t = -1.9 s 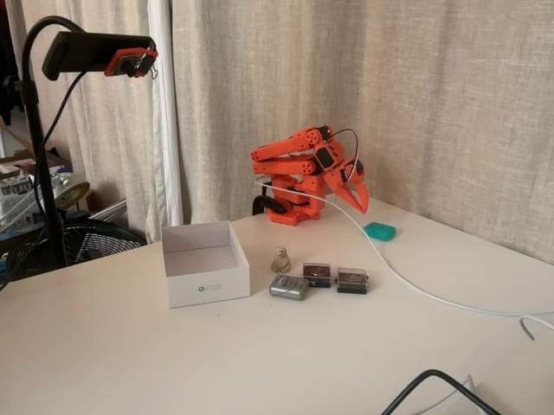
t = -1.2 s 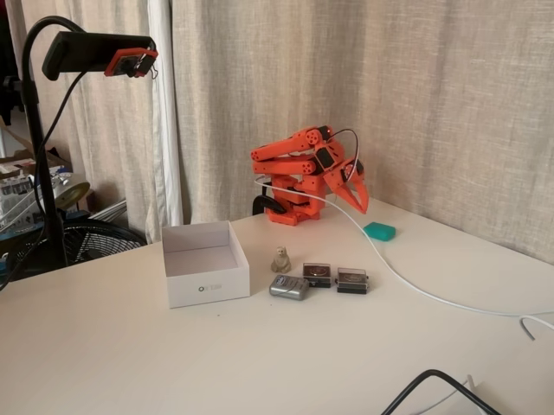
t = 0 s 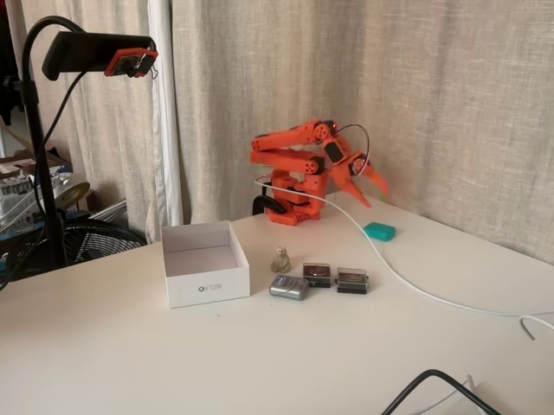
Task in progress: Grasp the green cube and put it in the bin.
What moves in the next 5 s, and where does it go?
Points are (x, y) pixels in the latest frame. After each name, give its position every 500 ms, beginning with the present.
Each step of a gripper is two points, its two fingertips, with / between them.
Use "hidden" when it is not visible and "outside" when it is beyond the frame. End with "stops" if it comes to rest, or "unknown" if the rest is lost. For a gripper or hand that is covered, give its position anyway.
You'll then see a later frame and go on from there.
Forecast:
teal green block: (379, 231) (379, 231) (379, 231) (379, 231) (379, 231) (379, 231) (382, 232) (384, 232) (385, 226) (380, 216) (373, 210)
gripper: (371, 209)/(387, 201) (394, 160)/(444, 141) (388, 181)/(440, 181) (373, 204)/(412, 214) (377, 218)/(419, 233) (367, 224)/(404, 235) (370, 230)/(399, 236) (372, 235)/(399, 239) (373, 239)/(399, 243) (372, 240)/(390, 243) (390, 236)/(409, 235)

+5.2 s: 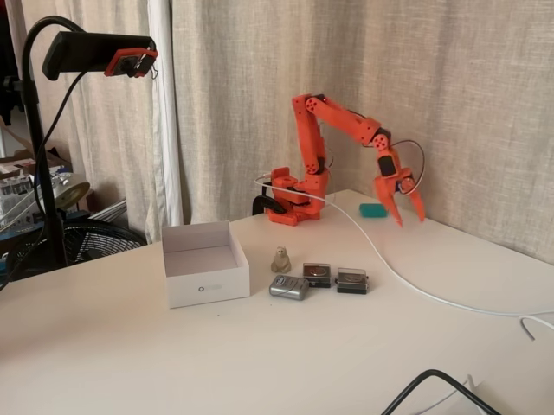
gripper: (404, 227)/(423, 224) (409, 195)/(429, 183) (376, 191)/(417, 189) (369, 192)/(395, 198) (367, 186)/(402, 192) (369, 200)/(404, 206) (371, 201)/(407, 203) (367, 208)/(396, 211) (367, 209)/(380, 210) (372, 204)/(391, 204) (366, 197)/(383, 196)

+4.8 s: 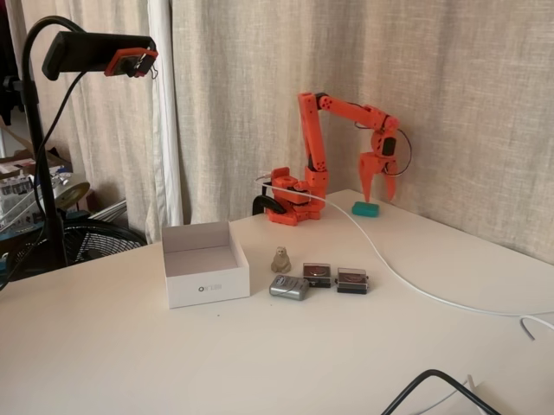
gripper: (368, 202)/(390, 201) (367, 199)/(382, 195) (373, 195)/(395, 187) (366, 183)/(386, 171) (377, 173)/(396, 160) (400, 174)/(421, 160) (389, 185)/(406, 177) (379, 192)/(394, 186) (375, 193)/(390, 186) (370, 196)/(381, 191) (367, 200)/(367, 200)

